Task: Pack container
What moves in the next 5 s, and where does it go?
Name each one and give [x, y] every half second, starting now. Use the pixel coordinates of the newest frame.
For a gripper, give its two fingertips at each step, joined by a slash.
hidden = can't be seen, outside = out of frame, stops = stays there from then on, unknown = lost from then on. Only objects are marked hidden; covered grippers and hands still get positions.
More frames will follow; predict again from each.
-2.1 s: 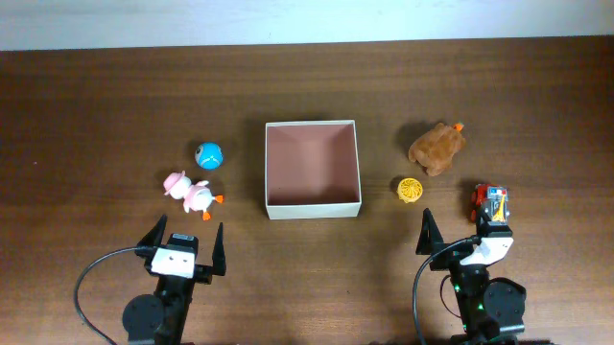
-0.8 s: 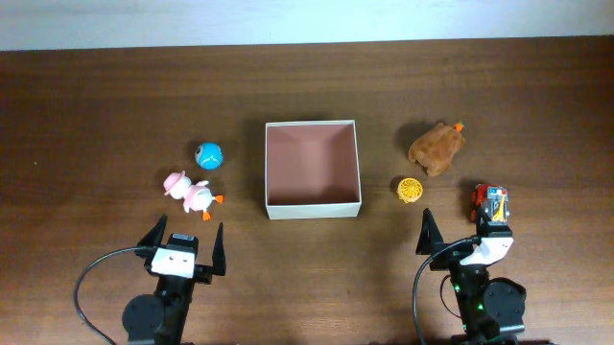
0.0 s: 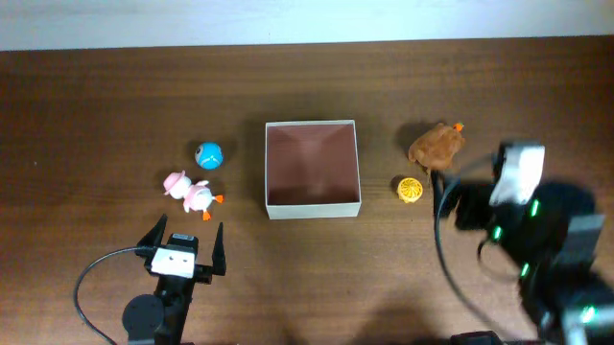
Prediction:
red and grey toy truck: hidden [490, 206] [490, 206] [490, 206] [490, 206] [490, 206] [486, 206] [466, 180] [447, 154] [397, 137] [303, 133]
robot's right gripper: [434, 167]/[488, 164] [458, 147]/[517, 148] [499, 166]/[552, 180] [471, 182]/[515, 195] [468, 189]/[511, 202] [464, 201]/[506, 216] [468, 207]/[495, 217] [469, 207]/[492, 216] [460, 167]/[478, 176] [368, 132]/[380, 130] [288, 141]/[311, 138]

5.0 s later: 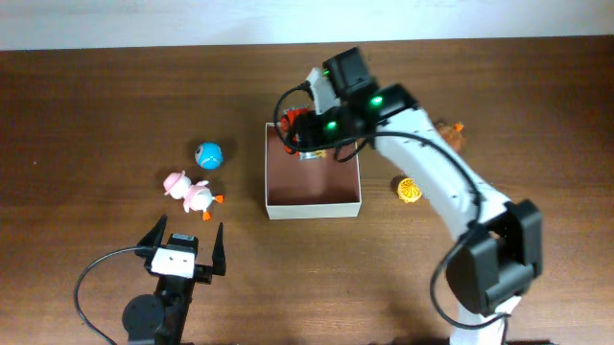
red and grey toy truck: [303, 133] [292, 154] [290, 157] [281, 159] [281, 159] hidden hidden hidden [281, 153] stops
robot's right gripper: [288, 141]/[311, 138] [278, 158]/[302, 156] [275, 161]/[298, 160] [267, 162]/[298, 159] [271, 147]/[290, 144] [281, 173]/[292, 171] [280, 179]/[290, 176] [288, 179]/[298, 176] [299, 174]/[310, 171] [329, 121]/[365, 116] [431, 117]/[467, 125]

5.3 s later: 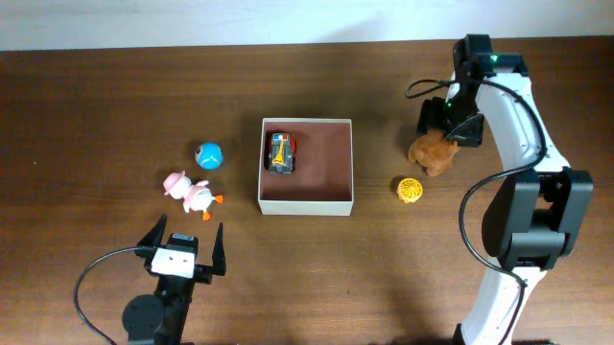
brown plush animal: [436, 149] [434, 155] [420, 133] [341, 129] [327, 157] [329, 162] [329, 162] hidden hidden hidden hidden
robot's right gripper: [421, 133]/[455, 142] [429, 144]/[439, 147] [426, 127]/[437, 129] [343, 113]/[352, 112] [322, 156]/[334, 153] [320, 151]/[348, 143] [318, 158]/[345, 151] [302, 189]/[311, 184] [315, 186]/[324, 181] [320, 171]/[329, 166] [306, 192]/[315, 187]

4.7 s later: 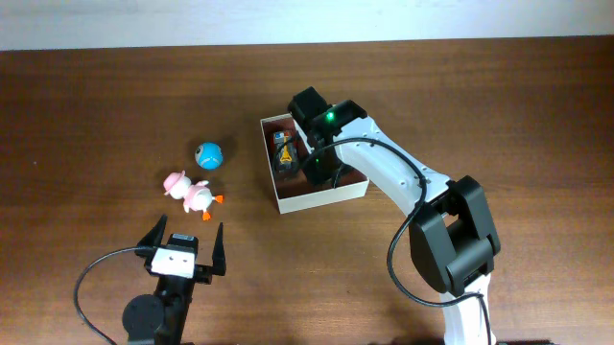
yellow lattice ball: hidden hidden hidden hidden hidden [410, 190] [410, 190] [410, 190] [404, 178] [393, 157] [358, 147]
robot's right gripper: [321, 178]/[330, 174] [295, 196]/[303, 191] [270, 183]/[280, 181] [261, 173]/[269, 173] [312, 129]/[339, 127] [407, 140]/[443, 142] [393, 183]/[429, 184] [390, 197]/[422, 198] [396, 194]/[417, 194] [380, 186]/[400, 188] [357, 119]/[377, 119]

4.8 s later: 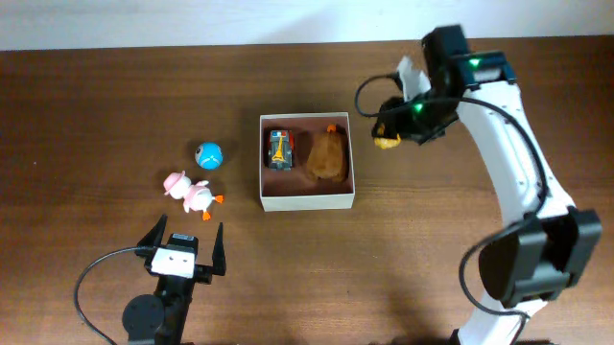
yellow lattice ball: [387, 135] [301, 170] [285, 181] [290, 189] [278, 190] [278, 188] [277, 187] [283, 192] [284, 193] [280, 190] [277, 189]
robot's left gripper: [167, 216]/[219, 224] [167, 216]/[219, 224] [167, 216]/[219, 224] [167, 216]/[219, 224] [167, 216]/[219, 224] [170, 213]/[222, 223] [160, 177]/[214, 187] [187, 182]/[230, 187] [188, 204]/[229, 203] [200, 202]/[203, 202] [199, 198]/[199, 198]
robot's right gripper: [374, 135]/[394, 136] [298, 120]/[316, 114] [290, 140]/[309, 136] [344, 145]/[368, 144] [452, 126]/[496, 142] [470, 127]/[514, 146] stops

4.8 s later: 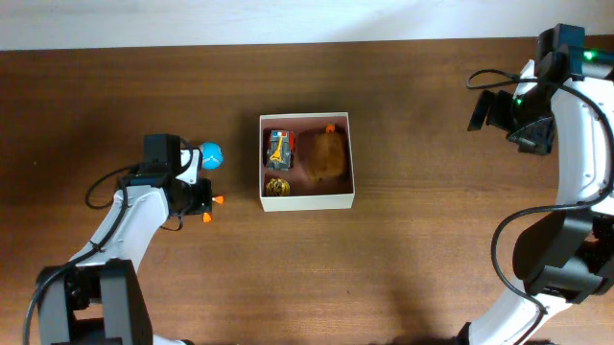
toy duck with pink hat: [192, 195] [191, 174] [231, 158] [266, 162] [289, 167] [298, 174] [304, 178] stops
robot's left gripper: [201, 201]/[201, 201] [193, 177]/[193, 177] [225, 161]/[225, 161] [277, 158]/[277, 158] [290, 169]/[290, 169] [279, 171]/[310, 168] [279, 162]/[318, 160] [208, 137]/[255, 130] [182, 133]/[226, 127] [189, 150]/[231, 146] [201, 160]/[226, 158]

